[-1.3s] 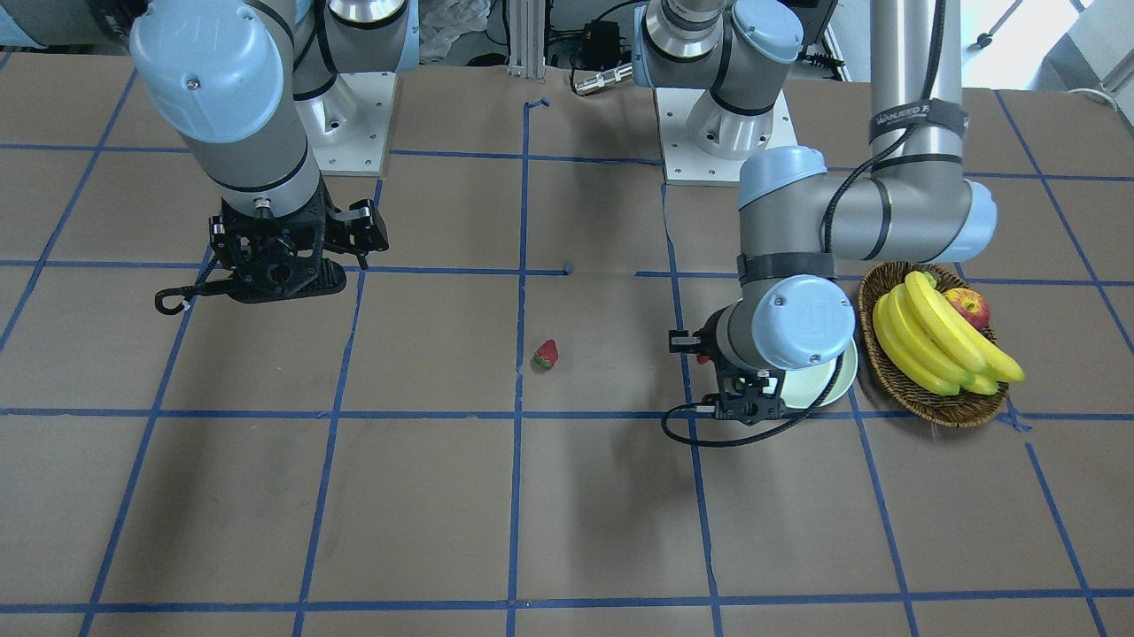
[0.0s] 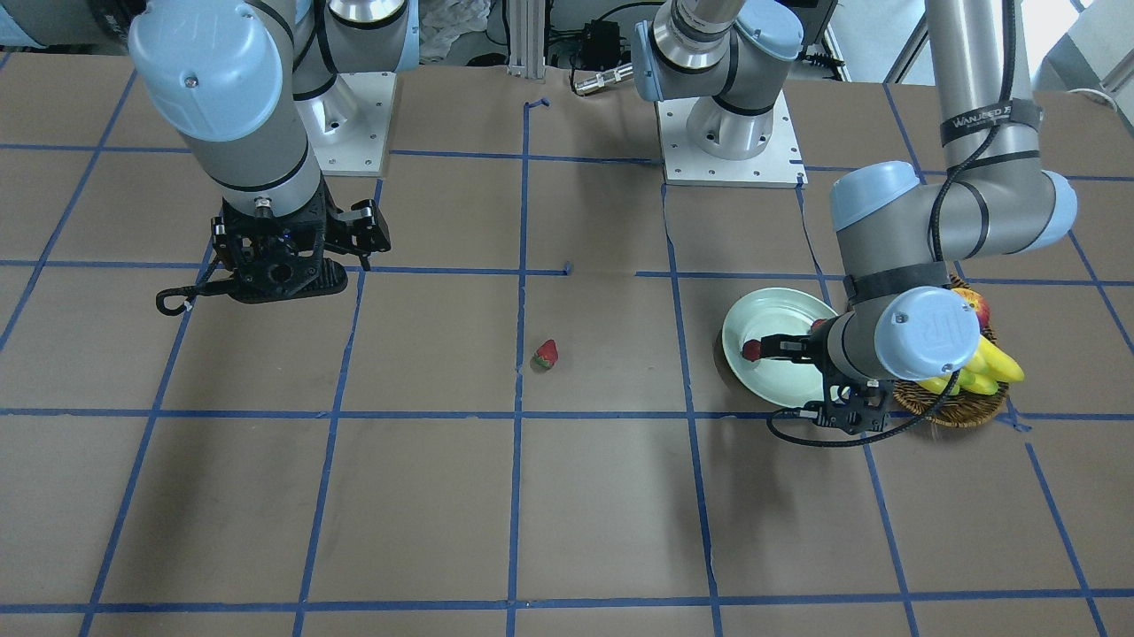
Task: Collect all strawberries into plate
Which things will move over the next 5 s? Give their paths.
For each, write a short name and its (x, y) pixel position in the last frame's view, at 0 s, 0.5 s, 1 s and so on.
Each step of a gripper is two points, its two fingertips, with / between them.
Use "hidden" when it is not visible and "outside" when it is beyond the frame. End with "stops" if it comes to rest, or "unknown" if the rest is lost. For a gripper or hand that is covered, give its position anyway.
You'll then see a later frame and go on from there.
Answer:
robot's left gripper: (840, 354)/(777, 350) (755, 358)/(692, 358) (652, 354)/(591, 346) (603, 341)/(544, 333) (580, 349)/(525, 341) (561, 353)/(538, 350) (592, 361)/(570, 358) (702, 359)/(680, 354) (796, 355)/(774, 348) (819, 362)/(786, 353) (844, 373)/(775, 369)
robot's right gripper: (367, 268)/(284, 279) (366, 268)/(282, 279) (360, 269)/(276, 279) (343, 270)/(258, 278) stops

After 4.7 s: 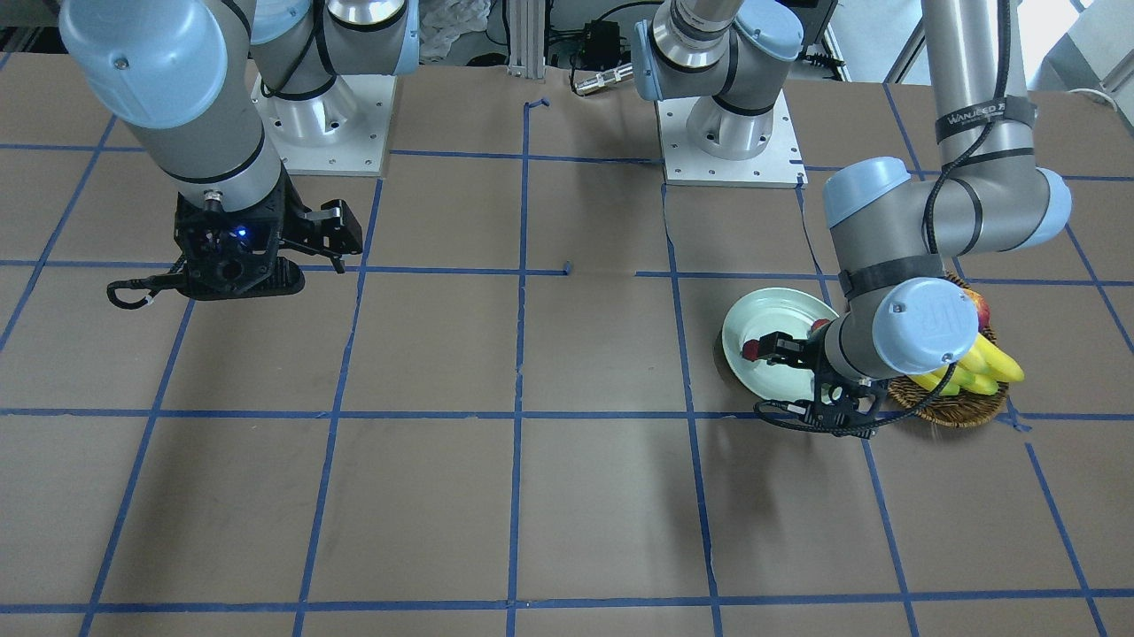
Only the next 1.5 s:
robot's left gripper: (832, 370)/(775, 358) (848, 368)/(775, 372) (816, 292)/(738, 301) (780, 236)/(697, 235)

